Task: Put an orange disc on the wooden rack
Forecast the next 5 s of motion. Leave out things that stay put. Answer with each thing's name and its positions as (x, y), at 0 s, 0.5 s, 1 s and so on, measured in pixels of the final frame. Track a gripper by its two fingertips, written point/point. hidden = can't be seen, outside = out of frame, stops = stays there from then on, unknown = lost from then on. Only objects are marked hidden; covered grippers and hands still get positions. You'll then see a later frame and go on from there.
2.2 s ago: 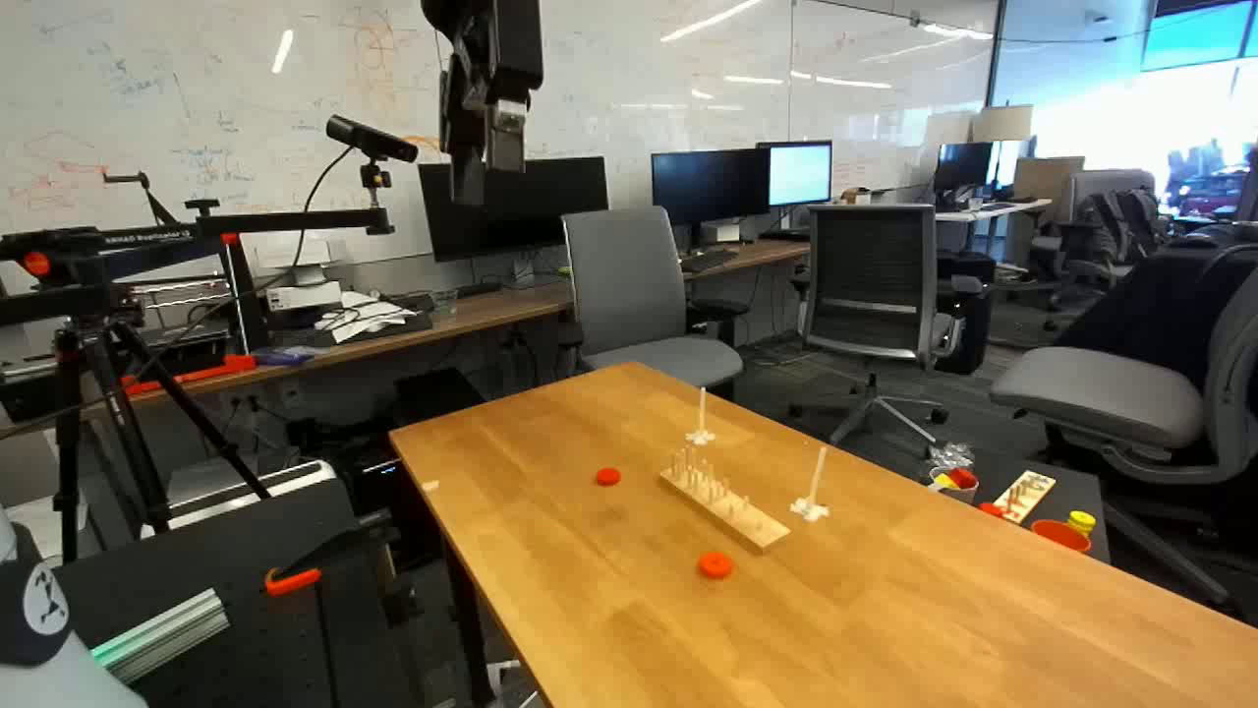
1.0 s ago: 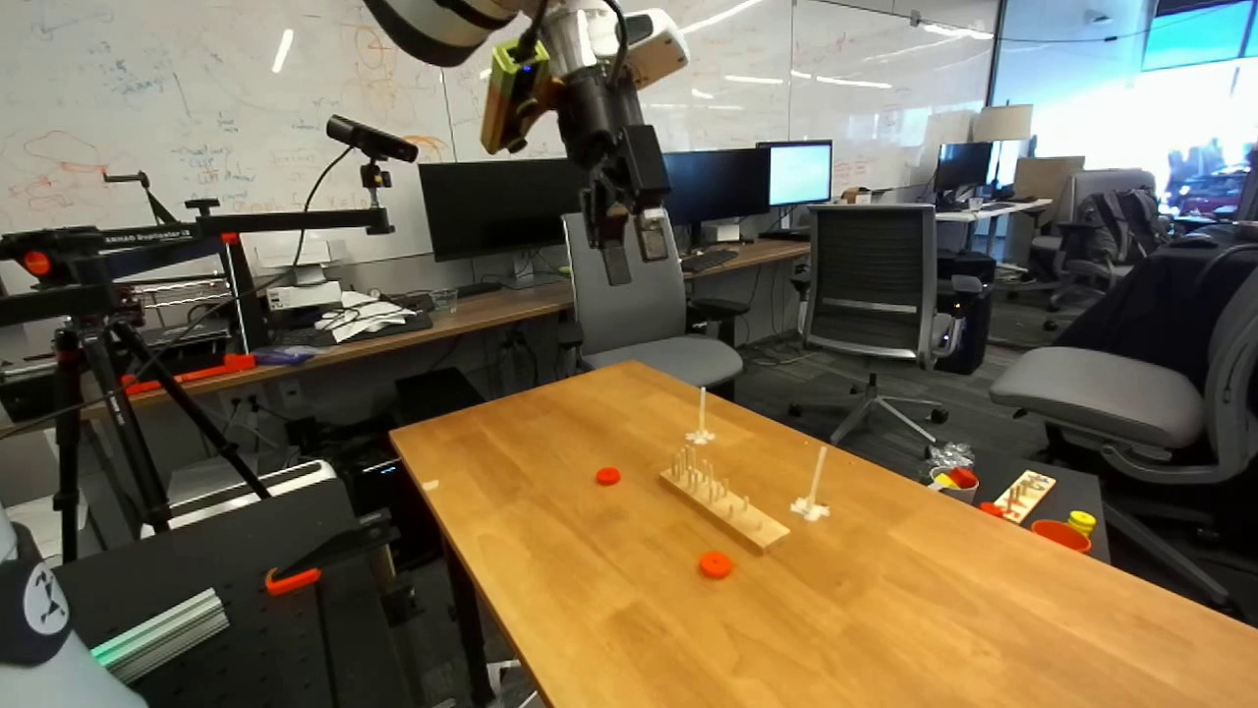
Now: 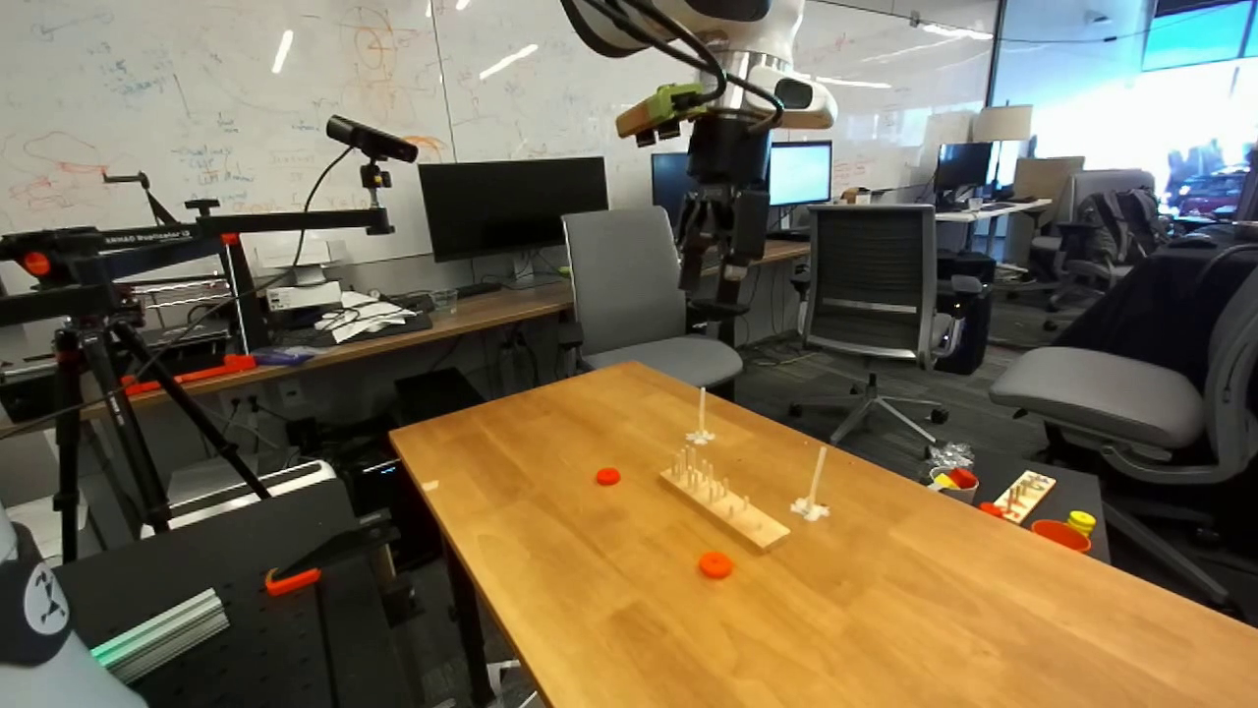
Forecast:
gripper: (727, 306)/(692, 293) (716, 413)/(691, 384) (716, 491)/(702, 453) (719, 481)/(707, 444) (708, 547)/(701, 505) (718, 576)/(713, 530) (716, 579)/(715, 532) (715, 584)/(716, 537) (715, 585)/(717, 545) (718, 584)/(721, 553) (724, 569)/(725, 563)

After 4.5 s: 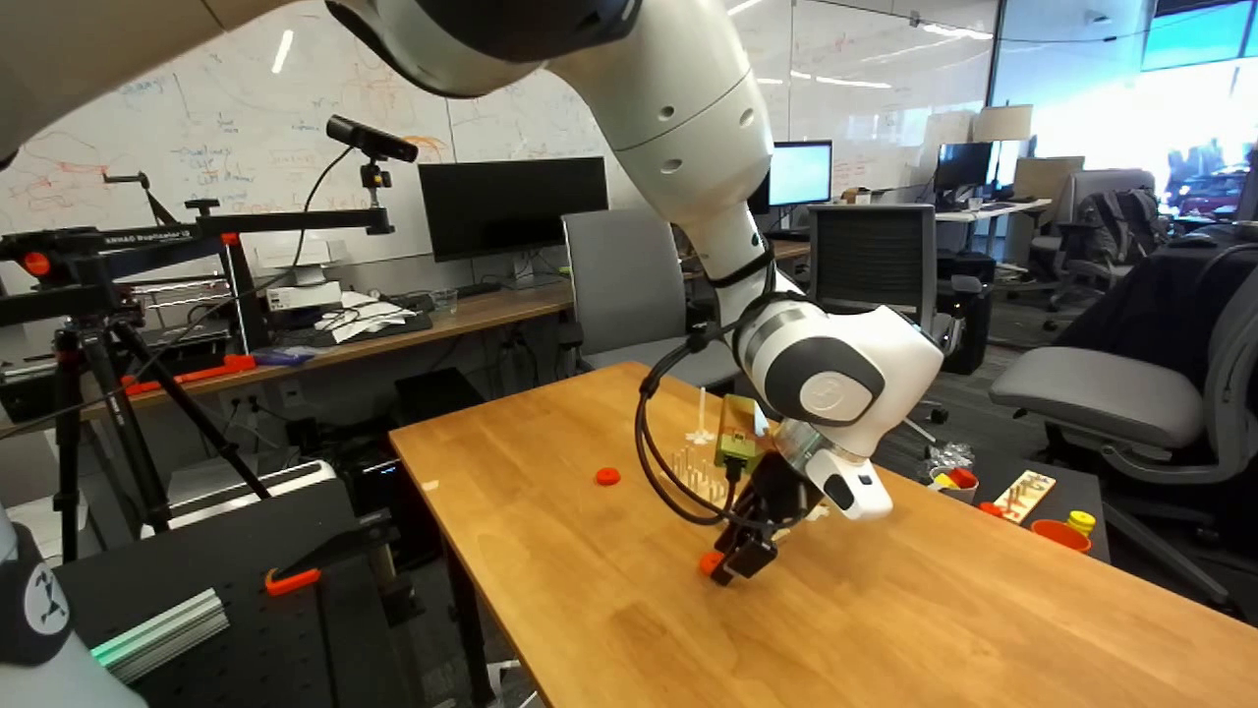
orange disc: (715, 564) (711, 564) (707, 563) (704, 561) (704, 561) (704, 561) (704, 561) (705, 557) (591, 560) (529, 560) (534, 559)
gripper: (718, 583)/(721, 554) (724, 567)/(724, 565) (716, 565)/(719, 545) (712, 568)/(717, 522) (704, 583)/(708, 539) (705, 582)/(707, 541) (704, 584)/(706, 552) (705, 580)/(706, 568) (705, 578)/(706, 568) (700, 584)/(703, 549) (683, 569)/(685, 528)

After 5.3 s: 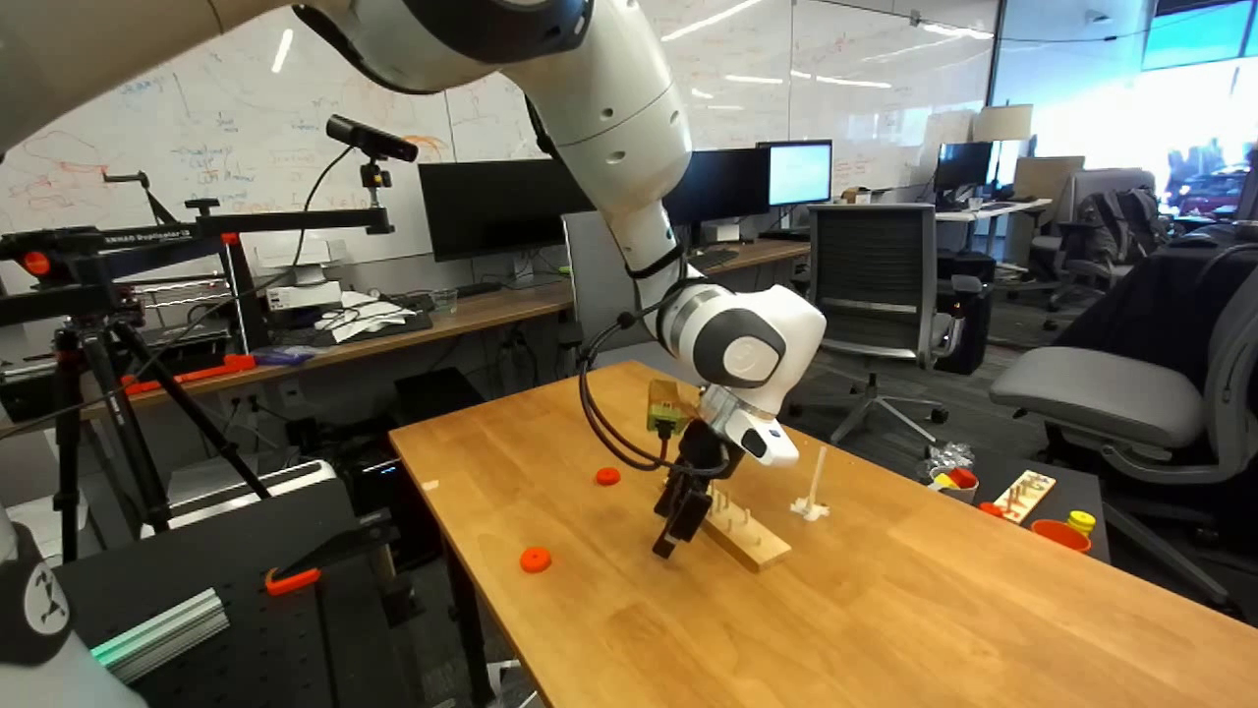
gripper: (662, 555)/(662, 518) (622, 549)/(609, 521) (594, 540)/(564, 520) (563, 528)/(529, 507) (559, 551)/(526, 524) (549, 569)/(517, 538) (576, 569)/(542, 540) (561, 568)/(528, 539) (551, 573)/(518, 543) stops

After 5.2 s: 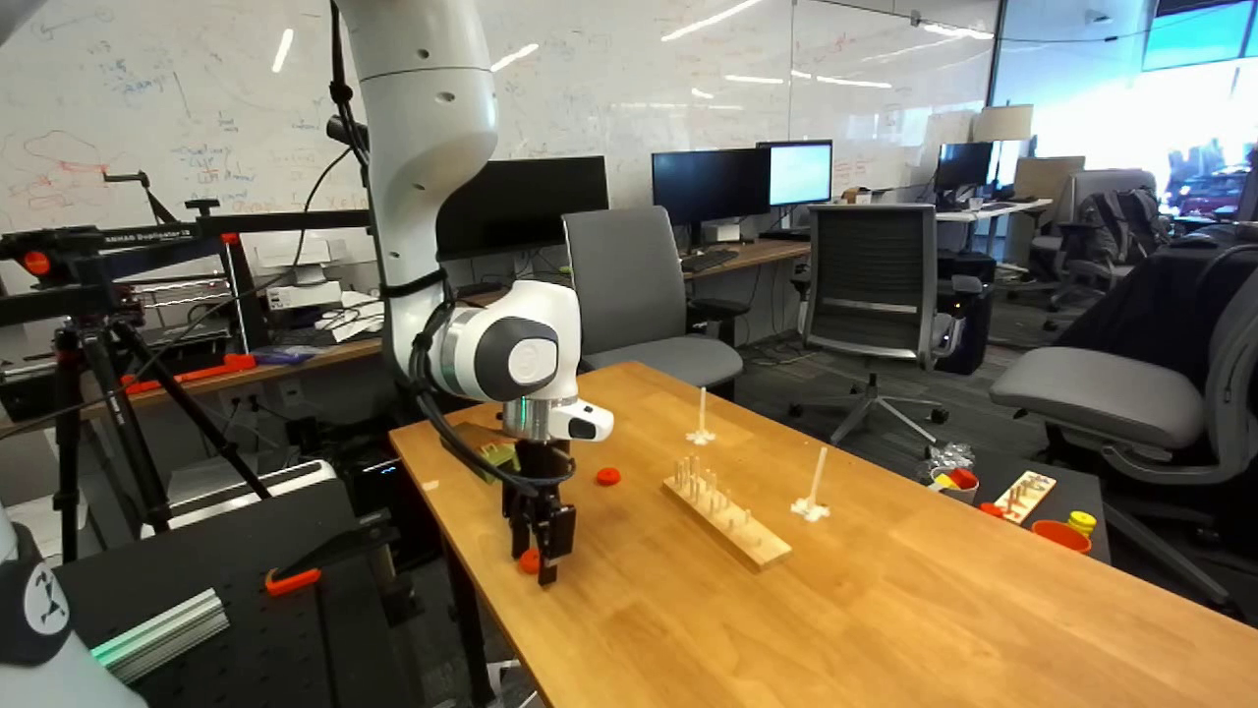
orange disc: (533, 561) (536, 562) (539, 563) (544, 564) (563, 555) (613, 529) (657, 503) (686, 495) (709, 501) (720, 506) (725, 507)
gripper: (547, 579)/(521, 555) (547, 575)/(527, 556) (546, 572)/(531, 557) (548, 572)/(533, 558) (566, 565)/(551, 551) (612, 542)/(597, 528) (665, 511)/(652, 497) (692, 499)/(679, 485) (718, 512)/(706, 496) (726, 516)/(716, 500) (732, 517)/(722, 501)

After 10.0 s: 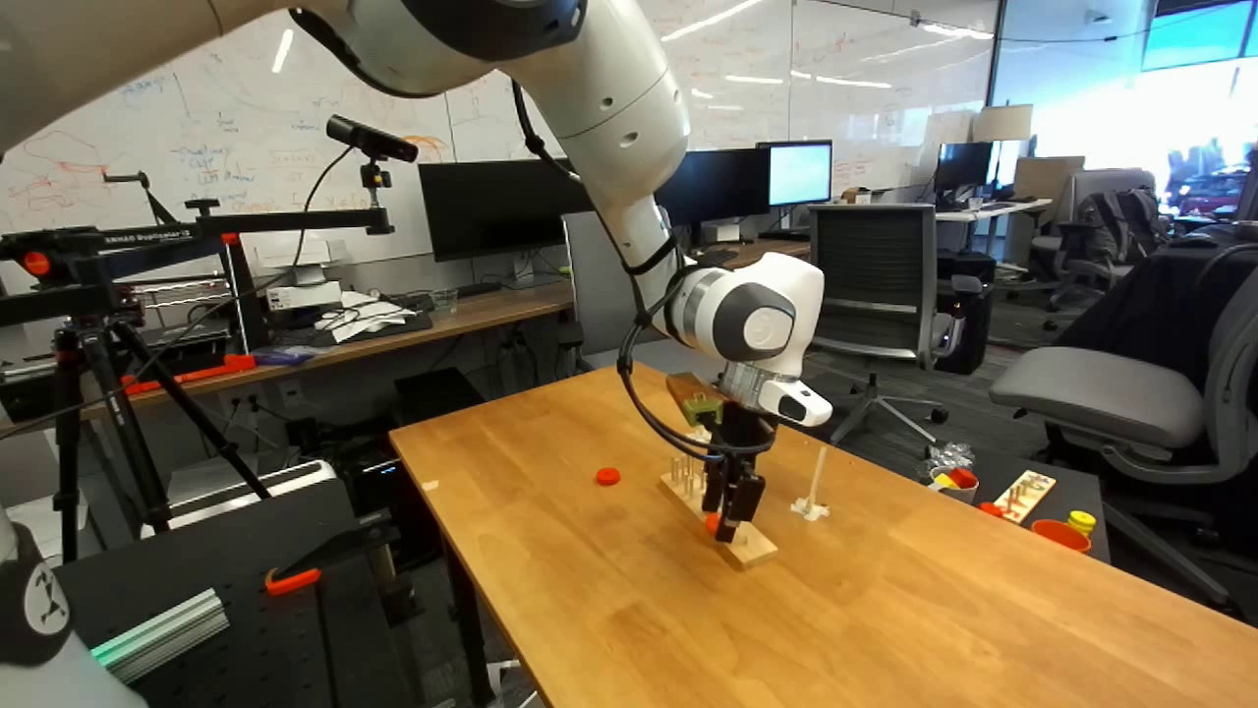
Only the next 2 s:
gripper: (724, 541)/(710, 514) (722, 499)/(703, 468) (727, 425)/(704, 402) (767, 370)/(737, 354) (760, 335)/(730, 323)

